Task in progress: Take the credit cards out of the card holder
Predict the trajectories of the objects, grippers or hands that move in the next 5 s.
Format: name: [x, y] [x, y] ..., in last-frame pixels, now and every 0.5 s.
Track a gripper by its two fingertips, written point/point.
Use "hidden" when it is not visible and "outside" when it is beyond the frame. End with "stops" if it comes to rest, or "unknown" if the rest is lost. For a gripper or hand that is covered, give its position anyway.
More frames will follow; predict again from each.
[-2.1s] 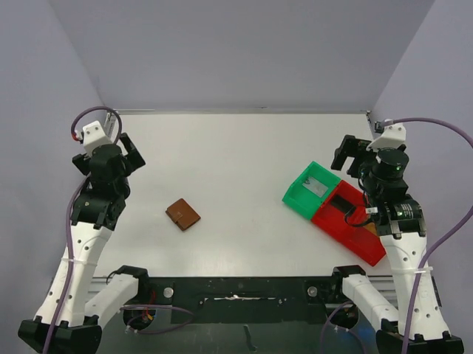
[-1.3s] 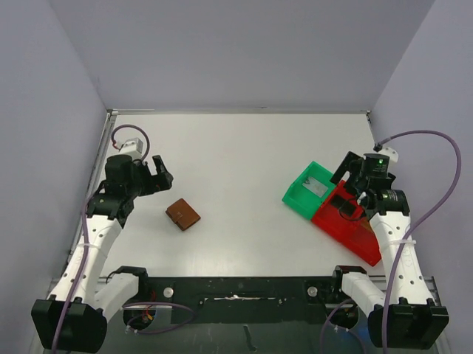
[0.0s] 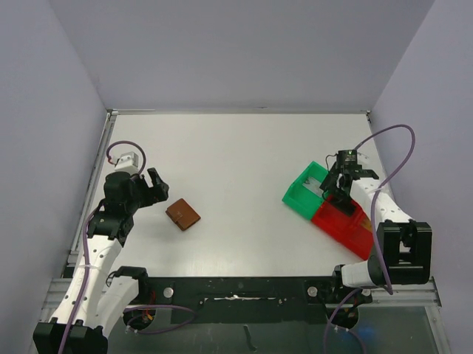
brown leather card holder: [183, 215] [183, 215] [183, 215] [183, 215] [183, 215] [183, 215] [183, 215] [183, 215] [183, 215] [184, 220] [194, 248]
green and red bin tray: [341, 212] [339, 212] [328, 202] [298, 184] [272, 175] [267, 173] stops
left gripper: [152, 168]/[169, 190] [152, 168]/[168, 189] [151, 168]/[167, 189] [150, 168]/[167, 189] [149, 167]/[165, 188] [147, 167]/[164, 187] [145, 167]/[161, 187] [131, 169]/[151, 190] [111, 171]/[136, 193] [110, 172]/[136, 193] [124, 171]/[149, 192]
right gripper: [321, 189]/[330, 198] [319, 187]/[327, 195] [308, 184]/[317, 189] [277, 173]/[285, 176] [250, 167]/[258, 169] [243, 164]/[252, 166] [234, 163]/[244, 164] [209, 179]/[220, 179] [180, 202]/[190, 200] [183, 211]/[190, 210] [201, 237]/[205, 240]

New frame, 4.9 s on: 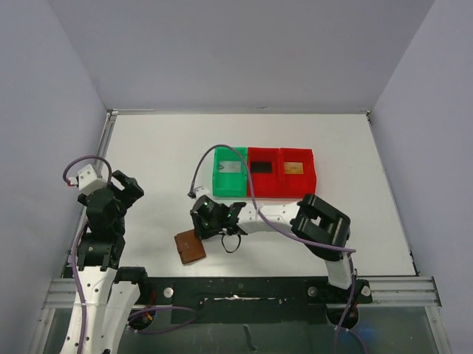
brown leather card holder: [190, 246] [208, 251] [211, 247] [214, 245] [218, 242] [223, 239] [230, 239] stops
left gripper: [118, 171]/[143, 193] [160, 186]/[182, 207] [190, 212]/[211, 238] [191, 221]/[211, 244] [203, 228]/[216, 241] [214, 234]/[220, 238] [226, 225]/[234, 235] [225, 223]/[236, 232] [198, 203]/[223, 225] [186, 205]/[210, 223] [181, 206]/[206, 223]
right gripper: [197, 235]/[201, 238] [217, 241]/[221, 246] [222, 237]/[224, 242] [224, 236]/[226, 240] [225, 235]/[228, 239] [226, 234]/[229, 237] [236, 232]/[240, 237] [256, 226]/[265, 236] [254, 223]/[261, 234] [235, 230]/[242, 238] [220, 237]/[228, 243]

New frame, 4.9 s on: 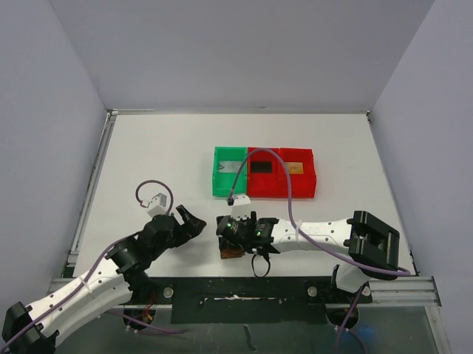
left gripper: [181, 206]/[206, 223] [183, 207]/[207, 225] [194, 210]/[213, 232] [202, 214]/[216, 235] [208, 219]/[217, 236] [214, 223]/[219, 237] [212, 223]/[219, 237] [213, 223]/[219, 237] [213, 223]/[220, 237] [212, 220]/[220, 236] [205, 210]/[220, 232]
right gripper: [220, 237]/[228, 243] [221, 238]/[228, 243] [224, 239]/[229, 242] [226, 238]/[230, 241] [228, 237]/[231, 239] [230, 235]/[232, 238] [238, 237]/[240, 240] [243, 237]/[245, 240] [248, 237]/[250, 240] [251, 236]/[253, 239] [251, 232]/[252, 235]

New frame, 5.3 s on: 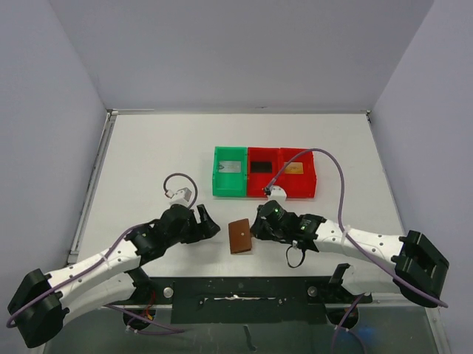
brown leather card holder: [239, 236] [228, 233] [234, 234] [240, 234] stops
left gripper: [202, 205]/[220, 229] [188, 200]/[212, 219] [196, 202]/[218, 224] [209, 205]/[229, 230] [214, 206]/[234, 232] [217, 208]/[238, 234] [217, 208]/[239, 235] [218, 208]/[239, 235] [229, 208]/[248, 234] [244, 212]/[259, 235] [247, 221]/[260, 241]
right gripper: [251, 230]/[252, 233] [231, 222]/[234, 225] [249, 228]/[251, 231] [268, 233]/[270, 236] [268, 235]/[271, 238] [268, 235]/[271, 238] [268, 235]/[271, 238] [268, 235]/[271, 238] [268, 235]/[271, 238] [268, 230]/[272, 234] [264, 220]/[272, 227]

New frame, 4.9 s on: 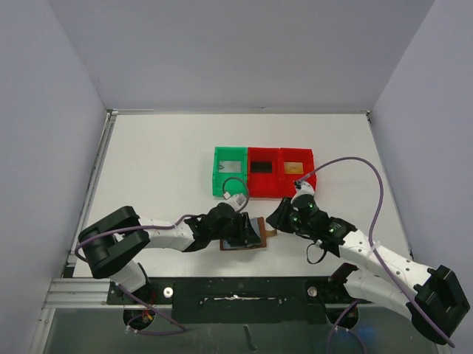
left gripper: [248, 221]/[260, 241] [247, 221]/[259, 243] [247, 222]/[258, 243] [246, 222]/[257, 243] [245, 222]/[256, 243] [230, 216]/[243, 238] [210, 208]/[227, 231] [201, 206]/[220, 229] [196, 206]/[216, 229] stops
right gripper: [266, 220]/[274, 228] [256, 220]/[264, 226] [251, 221]/[259, 225] [256, 221]/[262, 226] [248, 221]/[256, 226] [246, 226]/[254, 230] [244, 229]/[251, 232] [237, 231]/[245, 235] [228, 233]/[237, 238] [224, 235]/[233, 240] [225, 235]/[232, 240]

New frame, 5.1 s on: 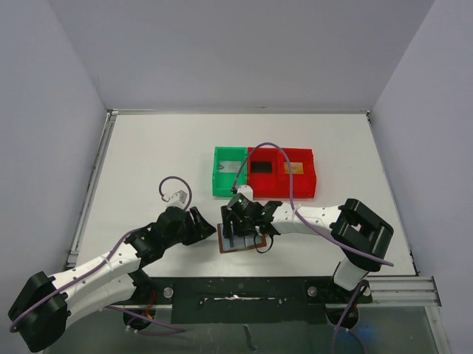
left gripper: [195, 207]/[217, 230] [195, 207]/[217, 230] [195, 208]/[217, 231] [192, 208]/[215, 230] [190, 208]/[214, 229] [192, 210]/[217, 231] [200, 212]/[225, 235] [206, 213]/[229, 237] [211, 212]/[232, 236] [215, 212]/[236, 236] [217, 212]/[238, 236]
right gripper: [225, 235]/[232, 240] [225, 235]/[234, 240] [228, 233]/[234, 236] [226, 233]/[233, 237] [225, 234]/[231, 238] [225, 232]/[231, 236] [226, 229]/[233, 232] [226, 228]/[233, 231] [226, 226]/[234, 230] stops

